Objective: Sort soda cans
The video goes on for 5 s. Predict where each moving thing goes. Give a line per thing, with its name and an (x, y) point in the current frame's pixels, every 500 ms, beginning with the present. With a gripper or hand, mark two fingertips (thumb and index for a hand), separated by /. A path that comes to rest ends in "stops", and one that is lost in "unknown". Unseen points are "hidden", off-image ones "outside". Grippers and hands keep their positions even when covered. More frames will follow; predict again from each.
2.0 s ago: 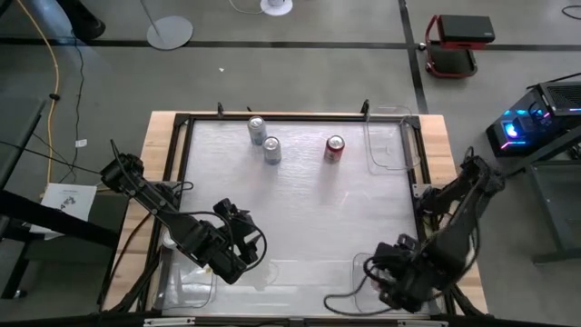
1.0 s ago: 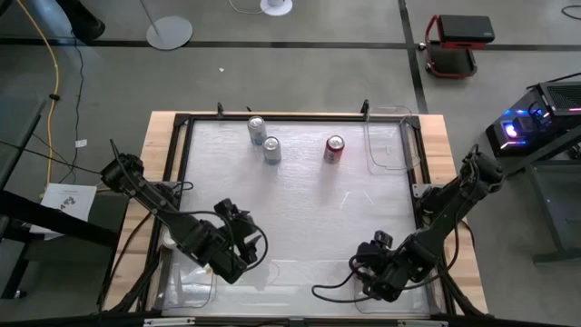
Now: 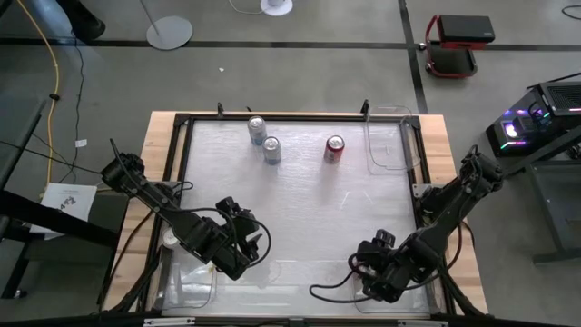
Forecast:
red soda can: (334, 149) (334, 149) (334, 149) (334, 149) (334, 149) (334, 149) (334, 149) (336, 150) (338, 152) (360, 208) (378, 276)
robot's left gripper: (251, 211)/(261, 233) (251, 212)/(261, 234) (257, 216)/(266, 238) (257, 214)/(267, 236) (259, 201)/(273, 219) (261, 187)/(275, 205) (262, 187)/(275, 206) (261, 188)/(275, 205) (261, 188)/(276, 205) (262, 186)/(275, 205) (263, 188)/(273, 209)
robot's right gripper: (358, 277)/(364, 257) (365, 266)/(371, 246) (327, 238)/(329, 218) (321, 151)/(326, 134) (339, 147)/(341, 127) (338, 150)/(338, 130) (333, 152)/(333, 133) (332, 157)/(332, 141) (337, 157)/(338, 142) (363, 208)/(365, 191) (387, 288)/(391, 268)

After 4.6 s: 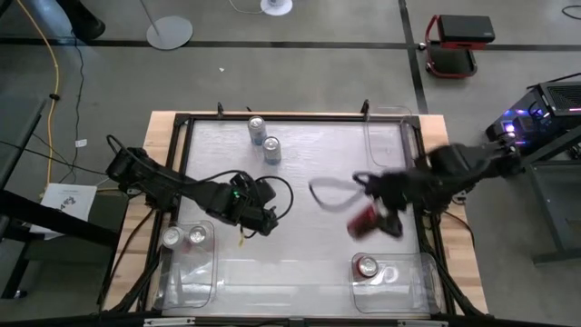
red soda can: (365, 222) (381, 290) hidden hidden hidden (367, 292) stops
robot's left gripper: (262, 187)/(274, 206) (263, 188)/(273, 209) (263, 188)/(273, 209) (264, 188)/(273, 209) (264, 188)/(272, 209) (264, 188)/(272, 209) (264, 188)/(273, 209) (264, 188)/(273, 210) (283, 194)/(287, 219) (292, 127)/(302, 144) (265, 82)/(277, 96)
robot's right gripper: (371, 228)/(372, 211) (387, 296)/(391, 276) (378, 306)/(380, 285) (372, 308)/(368, 287) (370, 306)/(361, 287) (372, 307)/(359, 285) (378, 308)/(364, 286) (387, 300)/(380, 274) (358, 213)/(369, 196) (376, 168)/(388, 149) (377, 164)/(384, 145)

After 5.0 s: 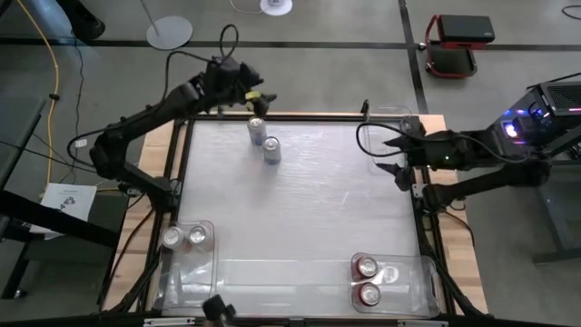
silver and blue soda can: (258, 131) (258, 131) (258, 131) (258, 131) (284, 133) (311, 134) (326, 144) (323, 164) (321, 181) stops
hand on the left: outside (215, 316)/(195, 301) (224, 310)/(214, 288) (226, 312)/(218, 291) outside outside outside outside outside outside outside
robot's left gripper: (265, 82)/(277, 96) (243, 118)/(245, 133) (254, 112)/(254, 129) (257, 119)/(257, 136) (258, 120)/(258, 135) (280, 87)/(284, 104) (329, 146)/(329, 164) (325, 164)/(328, 180) (326, 165)/(328, 184) (319, 159)/(321, 181) (281, 137)/(290, 159)
robot's right gripper: (377, 164)/(384, 145) (361, 150)/(370, 132) (358, 150)/(368, 134) (358, 150)/(368, 134) (359, 149)/(369, 134) (382, 120)/(395, 104) (387, 131)/(399, 115) (389, 141)/(400, 126) (386, 142)/(398, 127) (362, 174)/(366, 156) (324, 183)/(323, 164)

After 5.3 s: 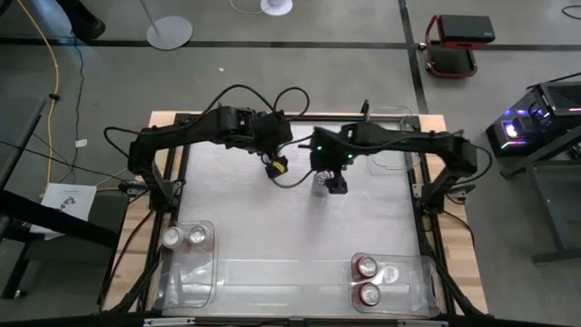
silver and blue soda can: (320, 183) (320, 183) (320, 183) (320, 183) (321, 182) (321, 181) (322, 179) hidden hidden hidden (343, 155)
robot's left gripper: (278, 137)/(286, 159) (272, 138)/(279, 161) (270, 135)/(279, 158) (268, 132)/(277, 155) (268, 131)/(277, 155) (268, 132)/(277, 155) (268, 132)/(277, 155) (269, 131)/(278, 154) (288, 120)/(301, 142) (297, 115)/(309, 137) (292, 100)/(306, 121)
robot's right gripper: (324, 184)/(321, 166) (322, 187)/(319, 169) (320, 190)/(317, 173) (321, 191)/(319, 176) (320, 182)/(320, 167) (318, 185)/(318, 167) (321, 186)/(320, 168) (335, 173)/(338, 158) (367, 153)/(375, 138) (347, 158)/(354, 143) (344, 161)/(347, 145)

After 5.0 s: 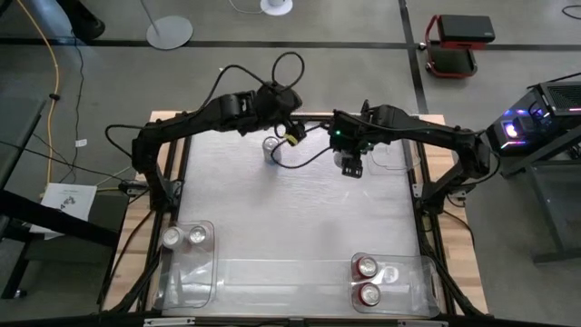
silver and blue soda can: (343, 155) (366, 161) (388, 155) (405, 151) (403, 156) (401, 160) stops
robot's left gripper: (292, 100)/(306, 121) (276, 92)/(290, 112) (279, 109)/(290, 129) (279, 129)/(288, 149) (278, 130)/(288, 150) (278, 128)/(287, 148) (278, 127)/(287, 147) (278, 127)/(287, 147) (268, 134)/(279, 150) (259, 137)/(270, 152) (264, 140)/(273, 155)
robot's right gripper: (344, 161)/(347, 145) (366, 166)/(368, 149) (397, 155)/(409, 144) (398, 159)/(410, 149) (395, 165)/(407, 156) (393, 169)/(406, 159) (392, 167)/(407, 156) (390, 156)/(406, 144) (363, 117)/(379, 109) (359, 118)/(373, 109) (358, 128)/(371, 117)

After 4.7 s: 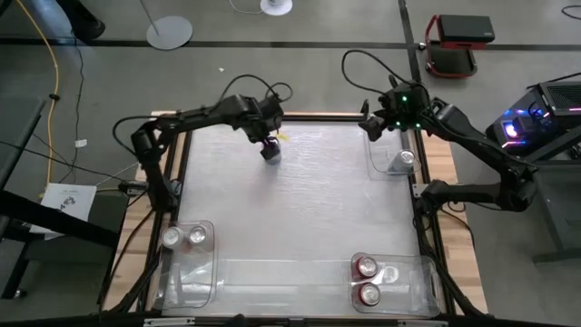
silver and blue soda can: (271, 151) (271, 151) (287, 155) (323, 187) (337, 203) (335, 197) stops
robot's left gripper: (261, 137)/(271, 152) (266, 141)/(275, 157) (280, 153)/(286, 167) (319, 182)/(328, 195) (335, 192)/(343, 206) (326, 184)/(335, 199) (326, 183)/(337, 197) (332, 185)/(342, 198) (331, 185)/(343, 197) (324, 187)/(333, 204) (317, 190)/(325, 210)
robot's right gripper: (358, 124)/(372, 114) (360, 128)/(372, 117) (384, 132)/(397, 121) (409, 157)/(422, 147) (420, 158)/(433, 149) (420, 155)/(434, 148) (419, 158)/(432, 149) (419, 161)/(431, 149) (419, 162)/(430, 148) (420, 162)/(430, 148) (415, 170)/(421, 156)

